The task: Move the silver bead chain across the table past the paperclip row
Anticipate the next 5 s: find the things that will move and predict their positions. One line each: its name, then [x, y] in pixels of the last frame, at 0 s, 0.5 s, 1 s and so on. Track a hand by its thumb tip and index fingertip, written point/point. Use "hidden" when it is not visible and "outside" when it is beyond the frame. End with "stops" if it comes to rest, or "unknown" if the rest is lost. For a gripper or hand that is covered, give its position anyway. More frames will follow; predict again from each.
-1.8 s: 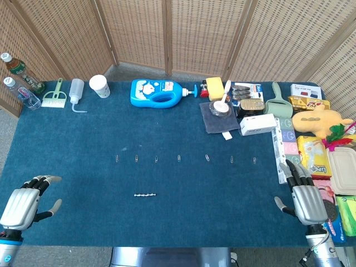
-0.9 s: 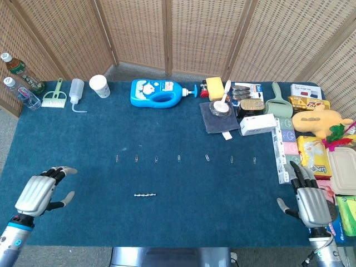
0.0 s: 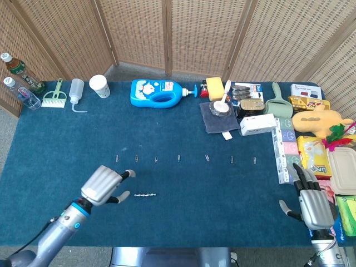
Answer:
silver bead chain: [145, 195] [145, 195] [145, 195] [145, 195] [145, 195] [145, 195] [145, 195] [145, 195] [145, 195] [143, 191] [132, 178]
left robot hand: [129, 192]/[135, 175] [137, 201]/[143, 188] [141, 200]/[147, 191] [148, 199]/[153, 190] [151, 199]/[156, 190] [152, 198]/[157, 190] [152, 198]/[156, 191] [151, 197]/[155, 192] [150, 196]/[154, 192] [150, 193]/[153, 189] [139, 180]/[142, 176]
right robot hand: [280, 201]/[288, 167] [280, 201]/[288, 167] [282, 201]/[290, 167] [284, 202]/[293, 168] [285, 202]/[294, 168] [287, 202]/[296, 169] [288, 203]/[299, 170] [288, 203]/[299, 170] [288, 203]/[300, 169] [289, 202]/[302, 168] [287, 201]/[299, 166]

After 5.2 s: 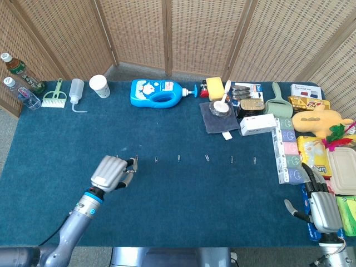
silver bead chain: [126, 171] [109, 162] [114, 160] [119, 158] [121, 157] [128, 155] [143, 155] [153, 158] [157, 159] [159, 159] [164, 154]
metal paperclip: [117, 159] [117, 159] [117, 159] [122, 158] [124, 157] [131, 155] [146, 155] [155, 158] [160, 159] [162, 159] [167, 154]
left robot hand: [132, 174]/[136, 169] [116, 164]/[118, 159] [121, 162]/[124, 158] [126, 160]/[129, 156] [128, 158]/[131, 155] [135, 156]/[138, 153] [150, 157]/[153, 153] [160, 160]/[163, 156] [165, 161]/[168, 157] [167, 160]/[170, 157] [172, 156]/[174, 152]
right robot hand: [285, 200]/[297, 166] [282, 200]/[293, 165] [285, 201]/[297, 166] [286, 202]/[298, 167] [286, 202]/[298, 168] [285, 204]/[298, 169] [285, 205]/[299, 171] [287, 205]/[300, 172] [288, 206]/[301, 172] [288, 206]/[301, 172] [284, 207]/[296, 173]

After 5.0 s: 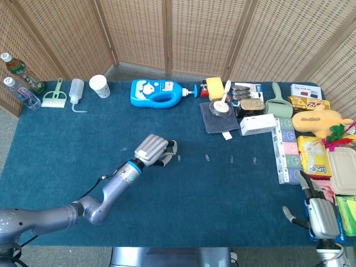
silver bead chain: [165, 154] [176, 153] [186, 156] [194, 158] [203, 162] [212, 169] stops
metal paperclip: [167, 154] [178, 153] [189, 156] [197, 158] [206, 162] [216, 169] [216, 172] stops
left robot hand: [172, 155]/[175, 152] [183, 155]/[186, 152] [193, 159]/[196, 156] [200, 160]/[204, 157] [205, 162]/[209, 158] [206, 163]/[212, 156] [197, 159]/[204, 150] [155, 159]/[164, 145] [92, 171]/[98, 156] [61, 180]/[65, 163] [50, 177]/[54, 160]
right robot hand: [284, 207]/[296, 173] [279, 211]/[291, 176] [280, 212]/[291, 177] [280, 212]/[291, 178] [281, 212]/[293, 179] [282, 213]/[294, 180] [282, 211]/[295, 177] [278, 201]/[287, 166] [264, 191]/[269, 156] [248, 188]/[248, 154] [234, 186]/[230, 167]

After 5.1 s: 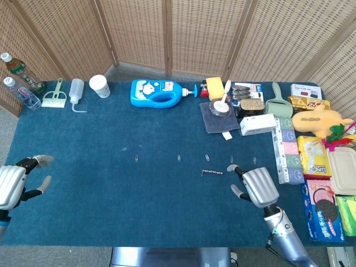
left robot hand: [50, 176]/[53, 159] [56, 170]/[60, 152] [62, 170]/[66, 153] [63, 171]/[68, 154] [65, 172]/[70, 155] [65, 172]/[70, 156] [65, 172]/[69, 155] stops
right robot hand: [232, 186]/[228, 170] [220, 182]/[220, 174] [218, 172]/[217, 166] [218, 171]/[216, 166] [219, 173]/[217, 167] [218, 174]/[217, 169] [217, 174]/[216, 169] [217, 174]/[216, 169] [219, 174]/[217, 169] [218, 174]/[217, 169] [216, 173]/[215, 167]

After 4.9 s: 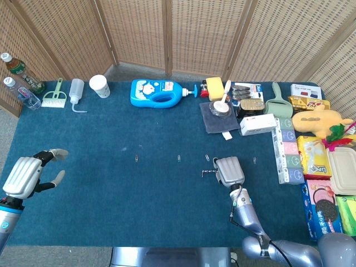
silver bead chain: [213, 171] [212, 171] [211, 171] [210, 171] [210, 170] [210, 170] [209, 170] [208, 170] [207, 165] [209, 158] [216, 153]
metal paperclip: [216, 171] [215, 170] [214, 170] [214, 170] [213, 170] [213, 169] [212, 169] [211, 169] [210, 165] [212, 158] [220, 152]
metal paperclip: [202, 174] [202, 175] [201, 175] [200, 175] [200, 175] [200, 175] [200, 176] [198, 174] [197, 169] [199, 163] [205, 158]
right robot hand: [216, 173]/[215, 167] [215, 172]/[214, 167] [214, 172]/[213, 167] [214, 172]/[213, 167] [213, 172]/[212, 167] [213, 172]/[212, 167] [212, 172]/[211, 167] [211, 172]/[210, 167] [210, 167]/[210, 162] [213, 161]/[212, 156] [219, 155]/[218, 150]

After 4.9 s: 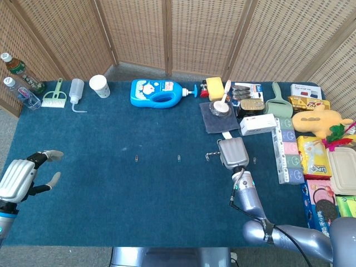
silver bead chain: [217, 153] [210, 154] [211, 154] [213, 155] [215, 155] [215, 154] [229, 152] [253, 154] [261, 158] [258, 157] [247, 150]
metal paperclip: [206, 157] [200, 159] [202, 159] [204, 159] [206, 160] [206, 159] [219, 156] [242, 157] [251, 161] [248, 160] [236, 154]
metal paperclip: [207, 158] [207, 158] [207, 158] [207, 158] [207, 158] [207, 157] [220, 155] [243, 156] [252, 160] [248, 158] [237, 152]
metal paperclip: [255, 161] [255, 161] [255, 161] [255, 161] [255, 161] [255, 161] hidden [255, 161] [255, 162] [251, 160] [239, 154]
right robot hand: [221, 155]/[220, 150] [212, 156]/[211, 151] [212, 156]/[211, 151] [213, 157]/[212, 152] [214, 157]/[213, 152] [214, 156]/[213, 151] [230, 154]/[228, 149] [254, 156]/[253, 151] [262, 160]/[261, 155] [259, 159]/[258, 154] [249, 153]/[248, 148]

